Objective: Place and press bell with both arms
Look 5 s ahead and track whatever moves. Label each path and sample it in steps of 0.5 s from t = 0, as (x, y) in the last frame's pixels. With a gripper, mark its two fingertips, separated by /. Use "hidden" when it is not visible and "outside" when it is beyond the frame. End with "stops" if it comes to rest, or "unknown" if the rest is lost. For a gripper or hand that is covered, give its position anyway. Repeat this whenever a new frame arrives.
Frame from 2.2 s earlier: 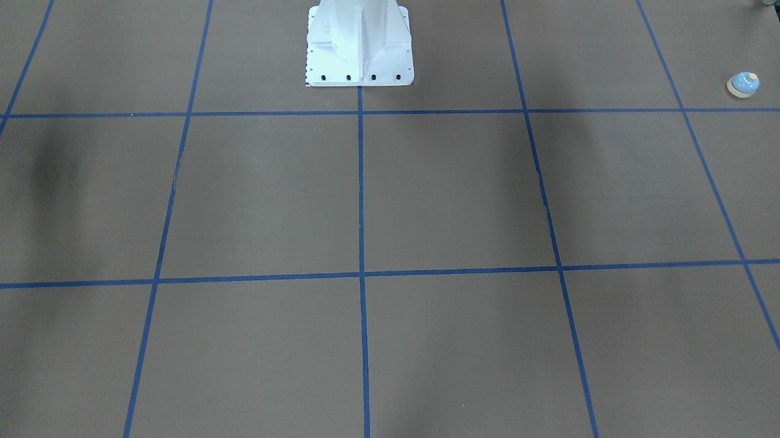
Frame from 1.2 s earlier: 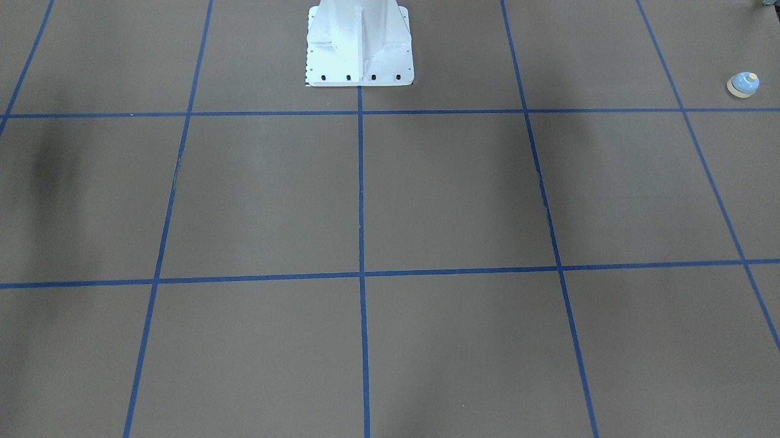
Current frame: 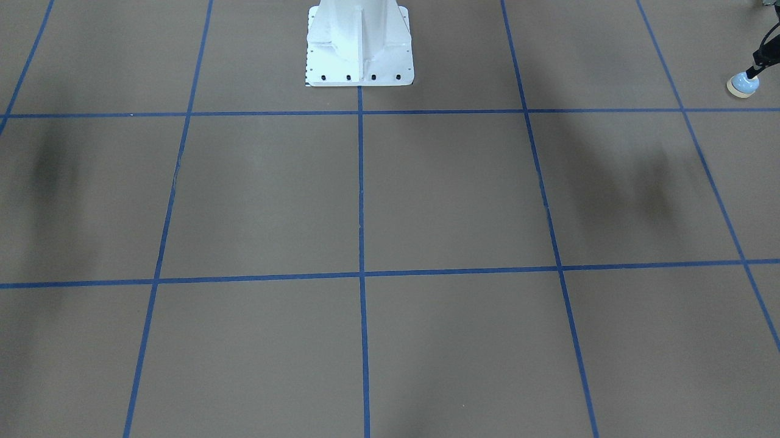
small blue bell with cream base: (742, 84) (742, 84) (742, 84) (742, 84) (742, 84) (742, 84) (742, 84) (742, 84) (740, 89) (733, 103) (726, 118)
robot's left gripper: outside/(749, 77) (774, 72)/(738, 70) (772, 70)/(738, 70) (768, 79)/(734, 77) (765, 83)/(732, 78) (763, 90)/(730, 84) (761, 90)/(728, 85) (761, 89)/(728, 84) (758, 88)/(727, 83) (749, 96)/(726, 92) (737, 119)/(712, 115)
robot's right gripper: outside outside (5, 205)/outside (11, 205)/outside (16, 204)/outside (19, 204)/outside (22, 203)/outside stops

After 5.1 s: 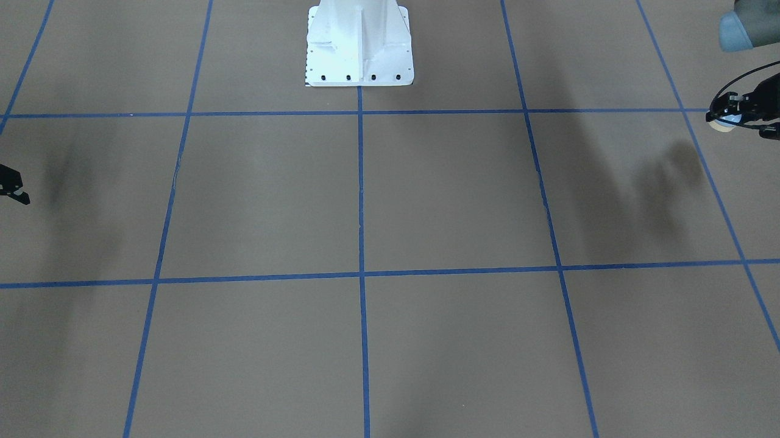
small blue bell with cream base: (725, 119) (671, 151) (536, 173) (433, 185) hidden hidden hidden hidden hidden hidden (357, 208)
robot's left gripper: (735, 122)/(709, 119) (692, 153)/(663, 150) (544, 170)/(513, 170) (426, 192)/(395, 195) (384, 207)/(355, 211) (379, 207)/(351, 210) (377, 207)/(348, 209) (375, 207)/(347, 209) (372, 206)/(343, 207) (374, 206)/(340, 207) (378, 212)/(342, 214)
robot's right gripper: (24, 200)/outside (24, 200)/outside (24, 201)/outside (24, 201)/outside (26, 201)/outside (29, 201)/outside (30, 201)/outside (30, 201)/outside (30, 202)/outside (30, 202)/outside (50, 211)/outside

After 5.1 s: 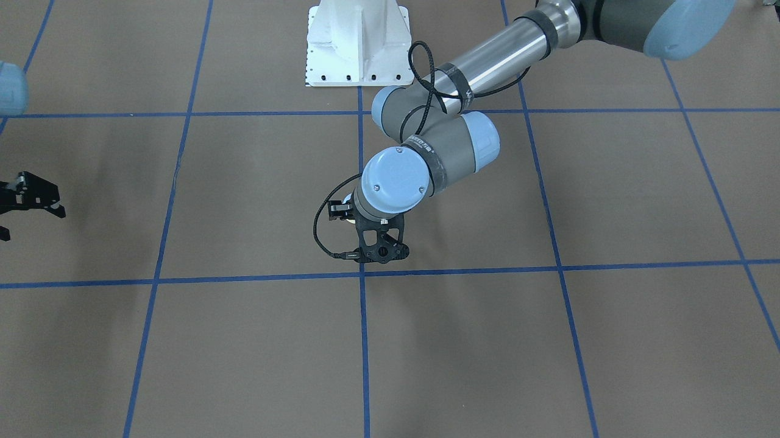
robot's left gripper: (381, 213)/(344, 215) (451, 219)/(414, 221) (530, 210)/(495, 207) (549, 209)/(514, 206) (550, 209)/(515, 205) (550, 209)/(515, 205) (551, 208)/(515, 205) (565, 205)/(530, 201) (636, 202)/(599, 195) (756, 195)/(712, 184) outside
robot's right gripper: (58, 213)/(6, 234) (190, 228)/(140, 240) (306, 210)/(286, 211) (350, 202)/(350, 202) (359, 195)/(359, 195) (360, 199)/(360, 199) (362, 200)/(362, 200) (299, 212)/(299, 212) (137, 234)/(137, 234) (4, 233)/outside outside

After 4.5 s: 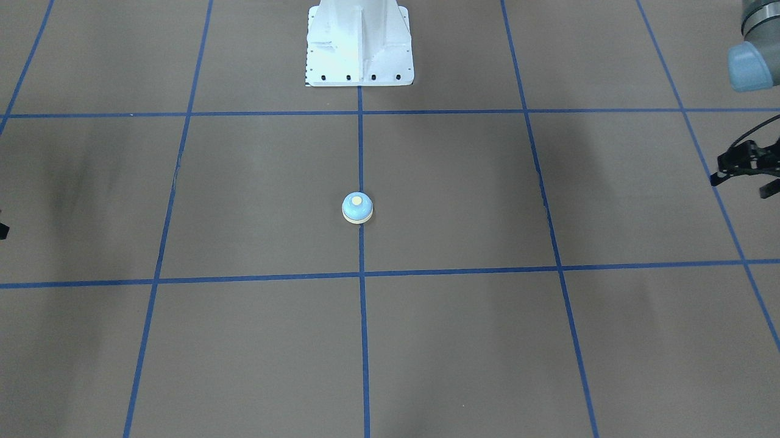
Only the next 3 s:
robot's left gripper: (758, 195)/(714, 184) outside outside stops
robot's right gripper: (1, 233)/outside outside outside outside outside outside outside

